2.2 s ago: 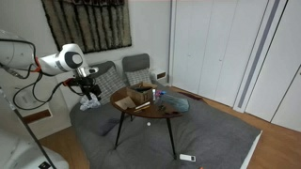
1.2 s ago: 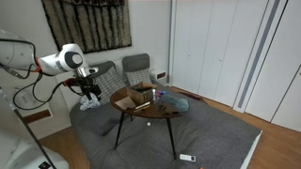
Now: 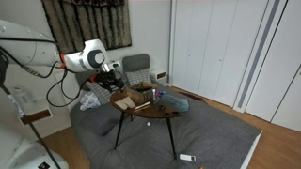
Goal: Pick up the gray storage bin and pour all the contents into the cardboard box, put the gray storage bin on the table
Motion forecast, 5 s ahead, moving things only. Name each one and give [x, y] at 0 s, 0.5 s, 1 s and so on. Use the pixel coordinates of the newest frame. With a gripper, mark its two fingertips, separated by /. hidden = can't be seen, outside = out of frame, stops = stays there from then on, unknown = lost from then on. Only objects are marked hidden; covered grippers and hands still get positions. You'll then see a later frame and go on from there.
gripper: [122, 93]/[112, 92] [136, 88]/[125, 88] [143, 90]/[132, 89] [146, 89]/[135, 89] [146, 90]/[136, 89] [150, 89]/[140, 89] [153, 90]/[143, 90] [155, 91]/[145, 92] [155, 93]/[147, 93] [153, 94]/[148, 94] [153, 95]/[149, 95]

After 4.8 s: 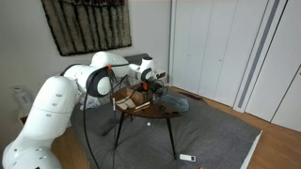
gray storage bin: [158, 98] [158, 98] [157, 98] [156, 94] [154, 89] [152, 84] [145, 81] [136, 80] [130, 81] stops
white marker: [154, 95] [154, 95] [154, 95] [153, 92] [151, 87] [149, 82] hidden hidden hidden hidden hidden
gripper: [153, 95]/[148, 95] [153, 96]/[150, 96] [153, 97]/[152, 97] [153, 97]/[152, 97] [154, 93]/[153, 93] [150, 84]/[149, 84] [139, 77]/[138, 77] [131, 76]/[130, 75] [128, 78]/[127, 77] [127, 77]/[126, 77] [129, 78]/[128, 77]

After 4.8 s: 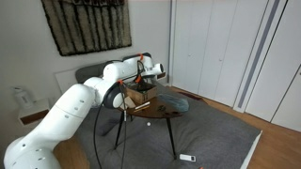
gray storage bin: [129, 82] hidden hidden hidden [130, 77] [130, 77] [130, 76] [130, 75] hidden hidden [147, 84]
gripper: [128, 78]/[127, 77] [130, 78]/[130, 77] [130, 79]/[130, 78] [130, 79]/[130, 78] [130, 75]/[130, 74] [132, 74]/[132, 74] [133, 71]/[133, 71] [132, 71]/[132, 71] [136, 69]/[136, 69] [143, 72]/[143, 71] [148, 78]/[147, 78]

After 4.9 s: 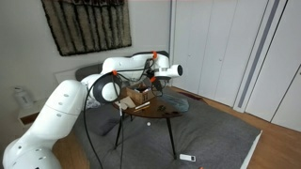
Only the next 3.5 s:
gray storage bin: [146, 83] [149, 88] [152, 93] [154, 97] [155, 98] stops
gripper: [147, 78]/[147, 77] [152, 83]/[151, 83] [151, 93]/[151, 92] [152, 95]/[152, 95] [152, 97]/[151, 96] [152, 98]/[149, 96] [155, 94]/[147, 90] [150, 90]/[140, 85]

